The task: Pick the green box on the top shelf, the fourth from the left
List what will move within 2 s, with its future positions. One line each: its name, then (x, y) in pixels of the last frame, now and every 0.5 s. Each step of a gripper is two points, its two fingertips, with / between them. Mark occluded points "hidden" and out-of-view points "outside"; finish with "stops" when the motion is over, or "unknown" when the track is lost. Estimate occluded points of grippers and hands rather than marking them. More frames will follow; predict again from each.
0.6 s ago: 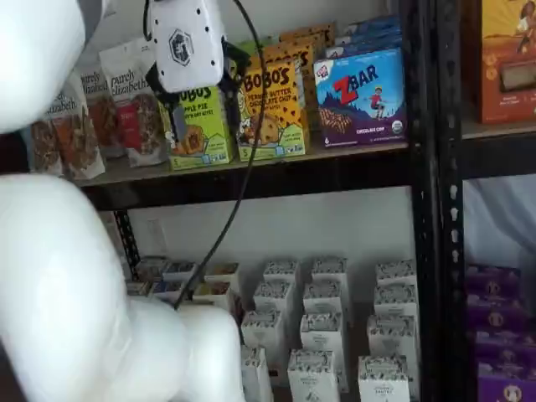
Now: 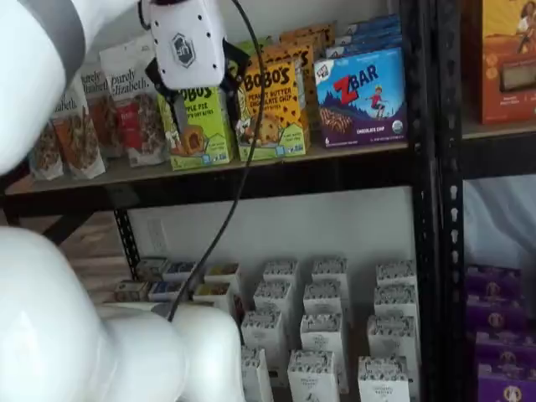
white gripper with black fingers: (179, 134)/(234, 129) (177, 122)/(228, 117) (174, 113)/(223, 108) (173, 108)/(219, 103) (172, 102)/(215, 97)

